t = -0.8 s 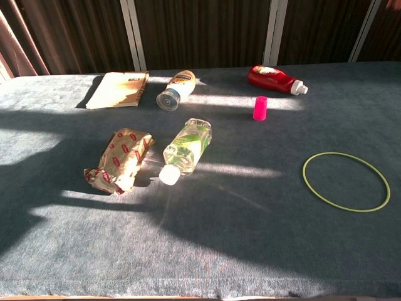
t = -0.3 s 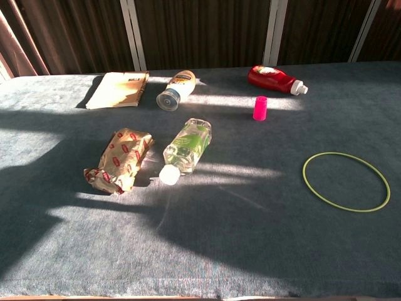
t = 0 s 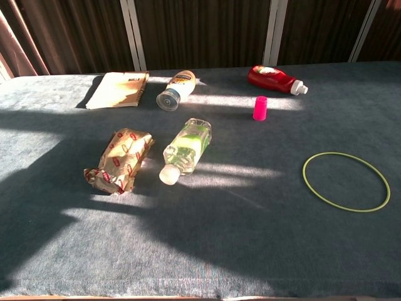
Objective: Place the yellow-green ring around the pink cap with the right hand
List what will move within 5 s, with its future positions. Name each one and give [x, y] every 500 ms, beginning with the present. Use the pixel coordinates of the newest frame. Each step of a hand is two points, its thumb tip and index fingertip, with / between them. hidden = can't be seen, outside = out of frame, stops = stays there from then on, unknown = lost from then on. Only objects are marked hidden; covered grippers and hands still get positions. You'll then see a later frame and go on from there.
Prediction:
yellow-green ring: [346, 182] [346, 182] [346, 182] [346, 182] [346, 182] [347, 178] [344, 154] [329, 110] [292, 84] [263, 92] [249, 112]
right robot hand: outside [400, 209]/[380, 186] [382, 213]/[366, 195] [373, 214]/[365, 203] [372, 213]/[367, 206] [373, 207]/[371, 202] [372, 172]/[370, 168] [355, 119]/[353, 114] [313, 92]/[311, 87] [278, 98]/[277, 93] [260, 122]/[259, 117]

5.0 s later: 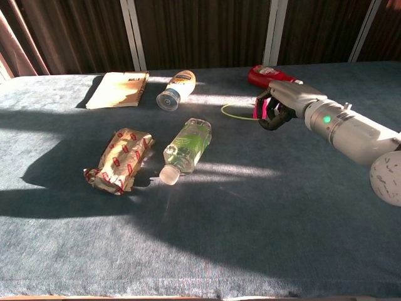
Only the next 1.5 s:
yellow-green ring: [249, 112] [261, 111] [263, 117] [263, 117]
right robot hand: [260, 122]/[259, 117] [256, 142]/[243, 88] [298, 108]/[286, 70] outside

